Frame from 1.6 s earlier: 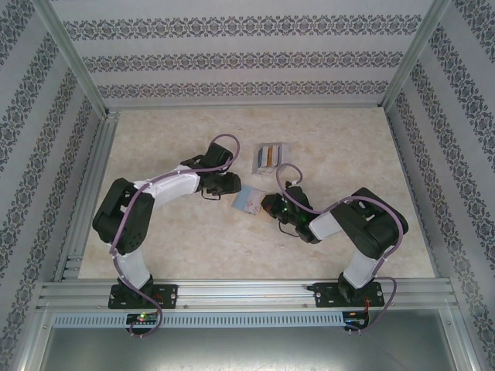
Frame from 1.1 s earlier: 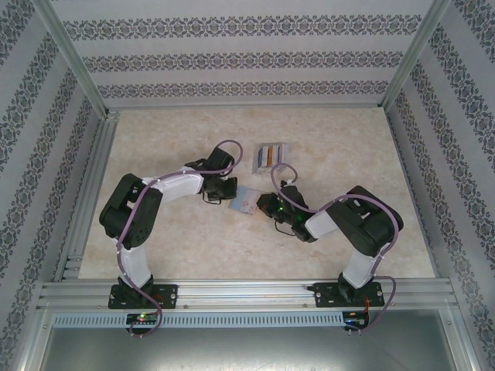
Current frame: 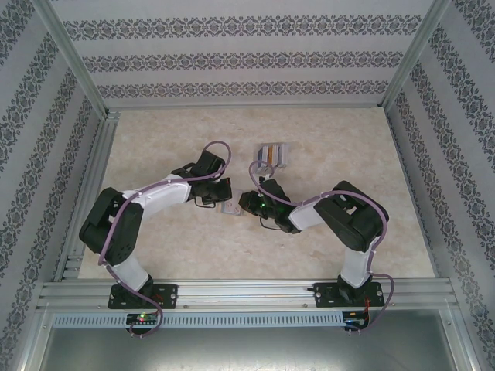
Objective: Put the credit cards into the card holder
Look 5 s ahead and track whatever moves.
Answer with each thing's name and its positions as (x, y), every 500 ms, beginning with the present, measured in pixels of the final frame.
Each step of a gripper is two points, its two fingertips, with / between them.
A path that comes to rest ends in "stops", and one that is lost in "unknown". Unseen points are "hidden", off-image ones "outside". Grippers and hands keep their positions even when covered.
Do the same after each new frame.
robot's left gripper: (229, 196)/(229, 196) (225, 187)/(225, 187) (227, 186)/(227, 186) (227, 186)/(227, 186) (227, 185)/(227, 185) (227, 184)/(227, 184) (227, 184)/(228, 184) (226, 184)/(226, 184) (214, 199)/(216, 198) (206, 201)/(215, 197) (210, 182)/(220, 179)
robot's right gripper: (240, 200)/(242, 201) (248, 196)/(254, 199) (240, 202)/(247, 205) (233, 200)/(242, 204) (232, 200)/(241, 205) (234, 196)/(244, 202) (229, 196)/(239, 202) (234, 199)/(245, 204) (238, 201)/(252, 203) (258, 190)/(271, 193) (284, 180)/(296, 185)

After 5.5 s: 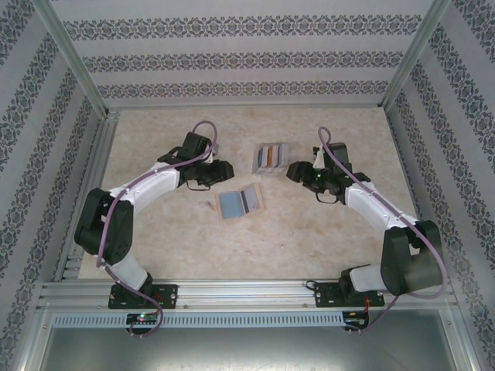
robot's left gripper: (223, 179)/(232, 175) (237, 167)/(245, 164) (238, 166)/(247, 162) (247, 158)/(256, 154) (247, 166)/(256, 162) (251, 167)/(260, 164) (252, 169)/(261, 165) (252, 169)/(261, 166) (251, 170)/(260, 167) (250, 173)/(259, 170) (248, 166)/(255, 162)
robot's right gripper: (289, 173)/(300, 179) (294, 153)/(307, 159) (288, 159)/(301, 165) (279, 153)/(291, 159) (270, 150)/(283, 155) (269, 150)/(282, 155) (270, 148)/(283, 153) (277, 151)/(283, 153) (283, 152)/(284, 153) (287, 148)/(288, 149) (292, 145)/(293, 146)

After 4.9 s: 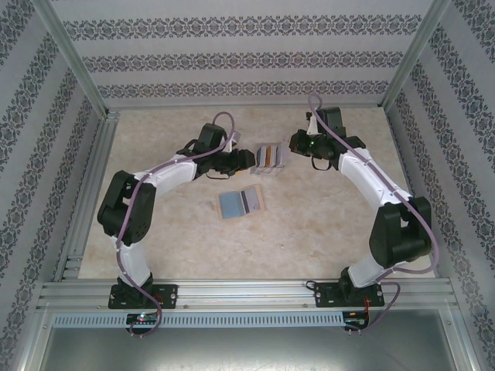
white and pink credit card: (288, 146) (270, 158) (265, 163) (263, 158) (255, 163) (247, 177) (239, 194) (236, 201) stops
robot's left gripper: (248, 167)/(256, 163) (251, 166)/(256, 163) (254, 164)/(258, 160) (254, 163)/(258, 160) (255, 161)/(255, 160) (245, 182)/(245, 182) (235, 201)/(235, 201) (235, 199)/(235, 198) (236, 200)/(236, 200) stops
robot's right gripper: (292, 144)/(293, 144) (277, 157)/(278, 158) (272, 162)/(273, 162) (271, 157)/(271, 158) (265, 161)/(265, 161) (265, 177)/(267, 179) (253, 202)/(255, 203) stops

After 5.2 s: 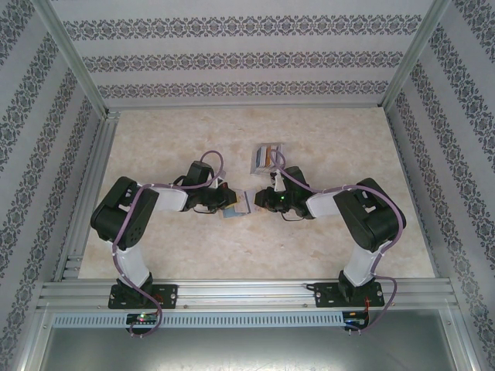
robot's left gripper: (238, 202)/(239, 202) (241, 202)/(241, 202) (240, 205)/(243, 204) (234, 205)/(243, 202) (231, 206)/(241, 204) (232, 207)/(245, 205) (239, 207)/(251, 203) stops
robot's right gripper: (254, 201)/(257, 202) (254, 201)/(257, 202) (255, 201)/(258, 203) (256, 203)/(259, 204) (255, 204)/(258, 205) (255, 203)/(257, 203) (252, 200)/(253, 200) (257, 207)/(259, 208) (241, 214)/(243, 215) (242, 210)/(245, 211) (242, 211)/(245, 211)

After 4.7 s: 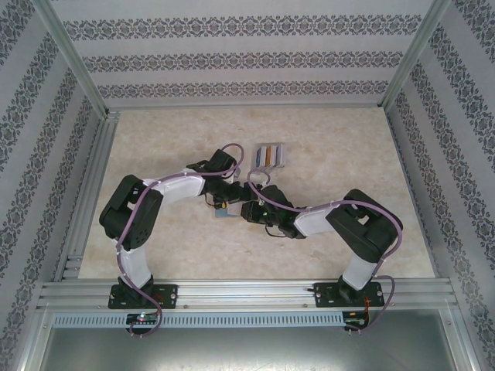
white and pink credit card: (236, 203) (235, 203) (235, 204) (235, 204) (234, 204) (237, 203) (239, 203) (241, 203) (243, 202) (246, 201) (248, 202)
robot's left gripper: (233, 205)/(255, 200) (225, 203)/(249, 201) (222, 206)/(238, 205) (222, 205)/(231, 205) (223, 208)/(227, 207) (225, 208)/(230, 207) (229, 207)/(234, 207) (236, 208)/(240, 207) (240, 207)/(245, 206) (237, 203)/(241, 203) (225, 205)/(230, 204)
robot's right gripper: (242, 210)/(245, 211) (242, 211)/(245, 211) (244, 212)/(247, 212) (248, 207)/(252, 207) (254, 208)/(258, 209) (254, 210)/(257, 211) (253, 210)/(257, 211) (253, 210)/(257, 211) (254, 210)/(257, 210) (254, 209)/(258, 210) (258, 209)/(262, 209)

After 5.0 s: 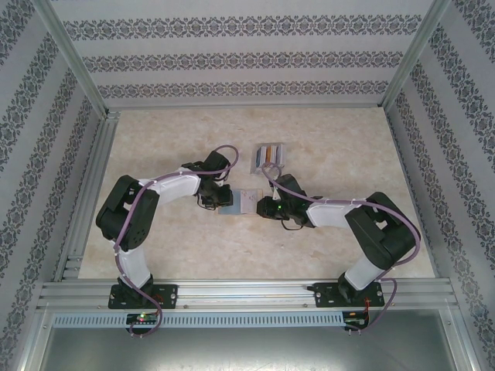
robot's left gripper: (225, 205)/(230, 204) (225, 205)/(230, 204) (220, 206)/(224, 205) (220, 207)/(224, 207) (224, 208)/(227, 207) (225, 208)/(225, 208) (225, 208)/(225, 208) (227, 201)/(230, 200) (237, 201)/(239, 201) (235, 203)/(236, 203) (234, 204)/(236, 203)
robot's right gripper: (258, 209)/(262, 209) (239, 194)/(243, 195) (237, 202)/(241, 202) (248, 201)/(252, 201) (241, 200)/(245, 200) (230, 202)/(234, 202) (233, 201)/(237, 201) (237, 197)/(241, 197) (242, 201)/(246, 201) (248, 201)/(252, 201) (250, 196)/(254, 196)

